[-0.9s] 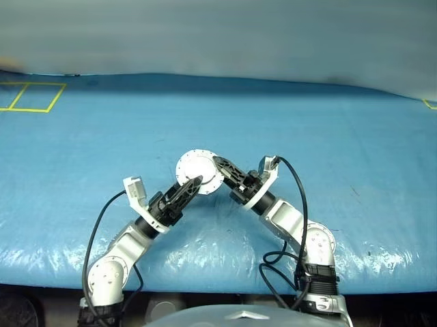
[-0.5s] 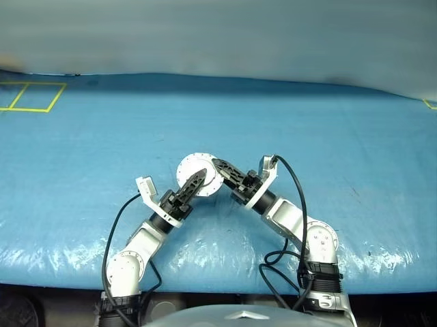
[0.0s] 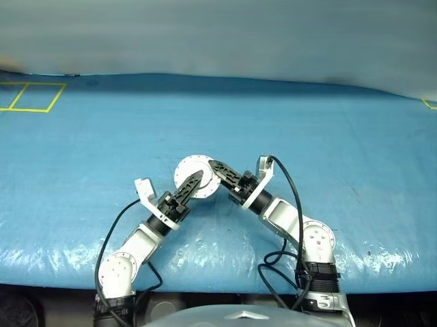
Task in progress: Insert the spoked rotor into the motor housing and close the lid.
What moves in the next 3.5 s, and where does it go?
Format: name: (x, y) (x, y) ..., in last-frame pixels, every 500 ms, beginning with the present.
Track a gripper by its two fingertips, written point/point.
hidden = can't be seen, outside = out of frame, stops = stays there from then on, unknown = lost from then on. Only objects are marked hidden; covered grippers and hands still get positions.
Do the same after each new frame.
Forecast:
round silver motor housing with lid: (197, 177) (199, 177) (178, 158) (150, 161) stops
left gripper: (202, 170)/(197, 181) (204, 171)/(199, 181) (182, 152)/(179, 163) (154, 154)/(154, 165) (135, 154)/(137, 163) (115, 152)/(135, 155) (133, 167)/(163, 168) (152, 176)/(182, 180)
right gripper: (209, 161)/(209, 172) (210, 159)/(212, 173) (212, 153)/(215, 165) (215, 160)/(219, 170) (214, 164)/(218, 173) (223, 163)/(236, 164) (247, 174)/(269, 172) (261, 181)/(284, 181)

